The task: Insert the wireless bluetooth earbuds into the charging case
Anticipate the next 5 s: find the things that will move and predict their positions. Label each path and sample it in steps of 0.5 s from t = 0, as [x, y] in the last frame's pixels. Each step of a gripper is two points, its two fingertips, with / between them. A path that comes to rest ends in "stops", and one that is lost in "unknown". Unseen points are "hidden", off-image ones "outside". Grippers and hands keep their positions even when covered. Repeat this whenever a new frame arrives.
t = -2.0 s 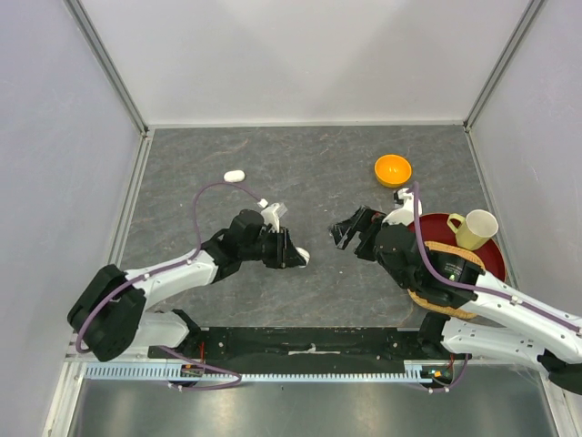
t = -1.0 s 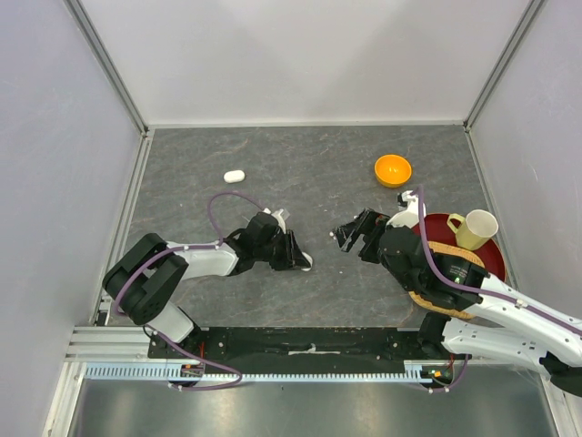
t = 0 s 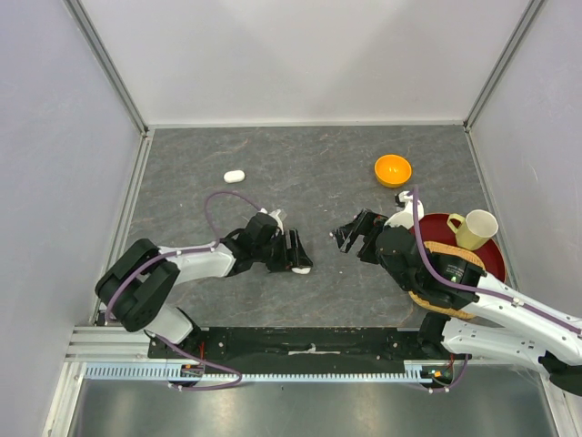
oval white charging case: [235, 176] [235, 176] hidden hidden [235, 176] hidden [240, 177] [255, 185] [270, 196] [281, 230] [289, 246]
robot's left gripper: [293, 267]/[311, 263] [264, 251]/[289, 250] [230, 182]/[257, 191] [221, 164]/[240, 179] [230, 171]/[245, 185] [231, 176]/[242, 187] [234, 181]/[240, 188] [244, 196]/[250, 201] [261, 201]/[268, 209] [276, 230]/[280, 243] [285, 246]/[288, 259]
robot's right gripper: [336, 229]/[364, 237] [337, 230]/[365, 237] [345, 228]/[372, 236] [348, 232]/[377, 239] [331, 225]/[364, 228] [330, 223]/[363, 225] [339, 223]/[370, 227] [343, 227]/[373, 233] [344, 235]/[372, 242] [321, 240]/[345, 244] [297, 241]/[314, 241]

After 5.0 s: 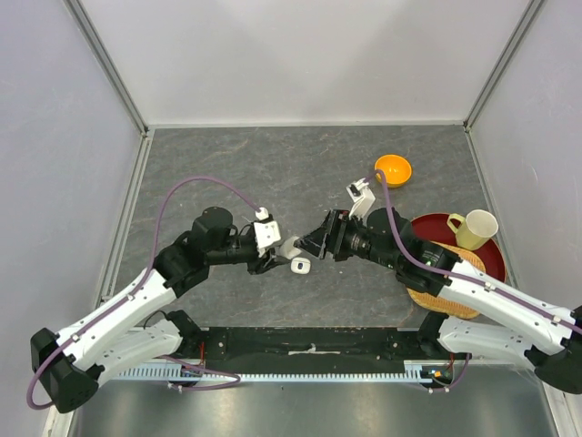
oval white charging case: [290, 247] [292, 255] [291, 253] [293, 251] [306, 246] [322, 237] [321, 236] [315, 237] [314, 236] [316, 234] [318, 244]
robot's left gripper: [286, 247]/[289, 260] [290, 251]/[293, 264] [289, 250]/[293, 263] [290, 249]/[293, 262] [287, 239]/[298, 268] [278, 230]/[295, 251] [293, 227]/[300, 242] [302, 228]/[302, 239] [309, 233]/[310, 239] [313, 233]/[313, 237] [316, 241]/[316, 245]
robot's right gripper: [296, 242]/[313, 241] [293, 246]/[306, 246] [294, 247]/[304, 247] [296, 248]/[301, 248] [305, 246]/[311, 246] [325, 236]/[330, 235] [324, 234]/[327, 232] [317, 236]/[320, 233] [315, 236]/[318, 233] [317, 234]/[320, 231] [320, 236]/[330, 231]

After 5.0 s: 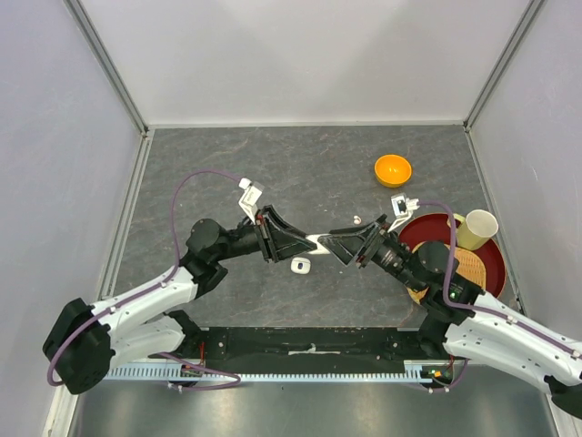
oval white charging case: [318, 244] [304, 239] [300, 235] [297, 233] stops
robot's left gripper: [316, 241]/[316, 245] [298, 236]/[301, 242] [293, 232]/[296, 239] [292, 230]/[295, 237] [292, 229]/[296, 236] [293, 227]/[296, 234] [293, 225]/[300, 243] [291, 228]/[297, 248] [294, 224]/[300, 243] [302, 227]/[307, 240] [303, 226]/[306, 237]
robot's right gripper: [320, 236]/[329, 231] [321, 222]/[335, 225] [299, 233]/[314, 241] [300, 235]/[308, 247] [302, 223]/[304, 236] [297, 227]/[298, 236] stops

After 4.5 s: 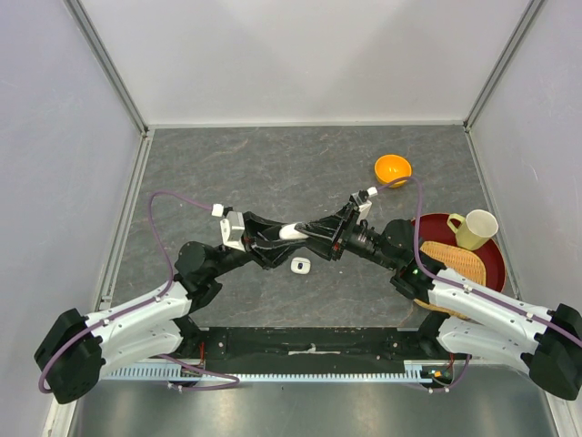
oval white charging case: [294, 232] [294, 231] [295, 230] [298, 234] [297, 237] [298, 240] [298, 239] [299, 239] [300, 241] [297, 243] [285, 242]
robot's left gripper: [302, 227]/[307, 240] [303, 226]/[306, 237] [305, 228]/[307, 236] [306, 231]/[309, 239] [304, 236]/[306, 245] [307, 239]/[309, 247] [307, 238]/[310, 247] [308, 238]/[310, 246] [309, 243]/[311, 251] [306, 246]/[307, 254] [291, 244]/[294, 253]
robot's right gripper: [296, 227]/[295, 236] [297, 227]/[295, 236] [298, 226]/[296, 235] [305, 223]/[302, 238] [317, 220]/[331, 223] [307, 233]/[322, 230] [306, 239]/[320, 234] [306, 241]/[320, 235] [309, 234]/[322, 231] [308, 228]/[323, 226] [318, 219]/[333, 217]

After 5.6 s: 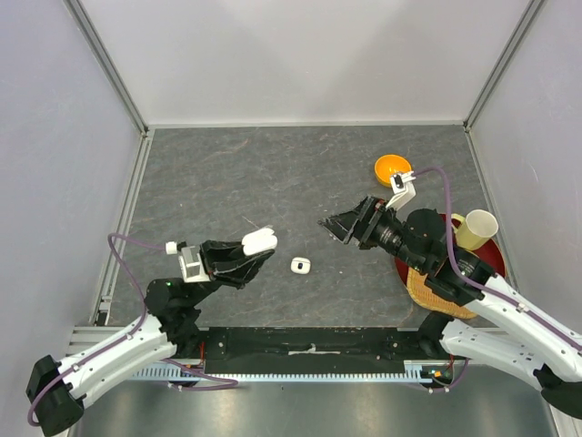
oval white charging case: [259, 242] [247, 248] [248, 250] [249, 252] [250, 254] [250, 253] [249, 253] [249, 252] [249, 251] [249, 250] [253, 250]
white earbud: hidden [356, 219] [356, 219] [356, 219] [356, 219] [356, 219] [356, 219] [355, 219] [354, 219] [352, 217] [349, 208]
robot's left gripper: [270, 240]/[273, 249] [258, 245]/[262, 254] [256, 249]/[260, 259] [260, 251]/[263, 261] stops
robot's right gripper: [321, 218]/[339, 221] [333, 217]/[355, 222] [367, 215]/[382, 220] [361, 222]/[372, 227] [359, 219]/[368, 223] [360, 220]/[367, 223] [359, 219]/[365, 221] [357, 218]/[361, 220] [357, 217]/[358, 218] [357, 217]/[357, 217] [355, 211]/[355, 211]

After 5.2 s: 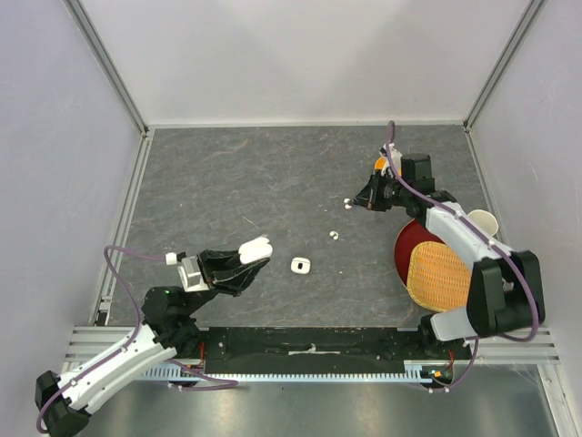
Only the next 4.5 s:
oval white charging case: [256, 250] [259, 249] [268, 254] [279, 261] [286, 267] [289, 272] [289, 273] [287, 270] [285, 267] [283, 266]
white earbud: [347, 203] [335, 207] [324, 231] [306, 253] [294, 267] [289, 273] [286, 274] [282, 270] [279, 267] [276, 267]
robot's left gripper: [265, 249]/[268, 257] [268, 248]/[272, 256] [277, 252]/[280, 261] [288, 261]/[290, 270] [295, 268]/[296, 278] [299, 274]/[298, 283] [299, 276]/[298, 286] [298, 274]/[298, 284] [296, 267]/[297, 277] [293, 267]/[293, 277]
robot's right gripper: [351, 203]/[351, 203] [342, 204]/[342, 204] [327, 226]/[327, 226] [313, 252]/[313, 252] [293, 266]/[293, 266] [287, 270]/[287, 270] [286, 272]/[286, 272] [285, 275]/[285, 268] [286, 275]/[288, 254] [299, 249]/[311, 213]

